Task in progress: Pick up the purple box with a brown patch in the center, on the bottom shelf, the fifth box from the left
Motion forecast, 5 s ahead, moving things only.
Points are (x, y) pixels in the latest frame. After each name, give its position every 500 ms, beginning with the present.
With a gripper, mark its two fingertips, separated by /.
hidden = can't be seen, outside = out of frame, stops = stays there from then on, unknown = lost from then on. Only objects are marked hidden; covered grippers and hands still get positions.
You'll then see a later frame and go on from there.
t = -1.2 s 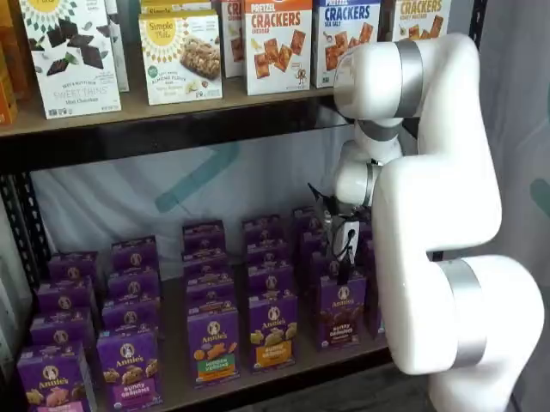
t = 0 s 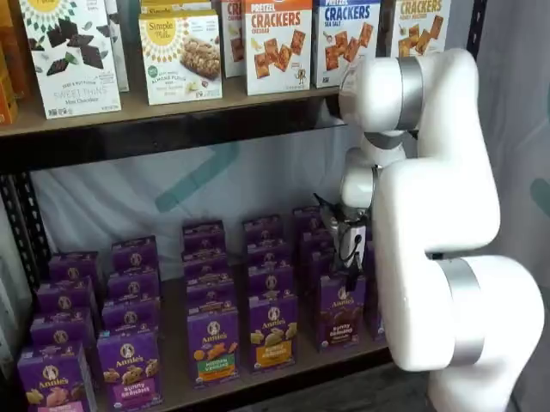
purple chocolate Bunny Grahams box: (340, 312) (340, 312) (340, 312) (340, 312) (340, 312) (340, 313) (340, 315) (340, 316) (339, 316) (342, 322) (342, 330)
robot gripper: (351, 290)/(343, 275) (351, 295)/(343, 279) (351, 300)/(342, 283) (349, 302)/(342, 287) (347, 302)/(343, 290) (345, 301)/(342, 292) (345, 301)/(342, 292) (344, 301)/(341, 292) (344, 301)/(341, 292) (347, 306)/(343, 297) (348, 314)/(344, 304)

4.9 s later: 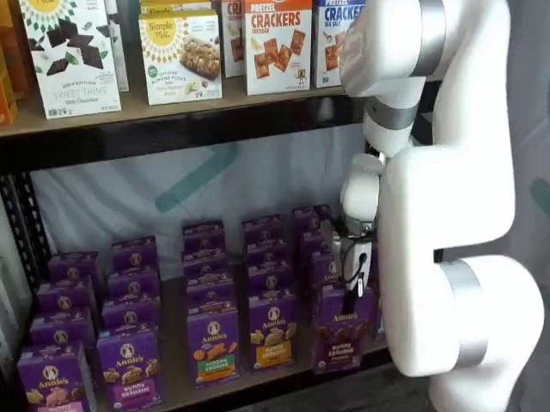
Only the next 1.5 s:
purple chocolate Bunny Grahams box: (343, 330) (340, 332) (337, 334) (334, 336)

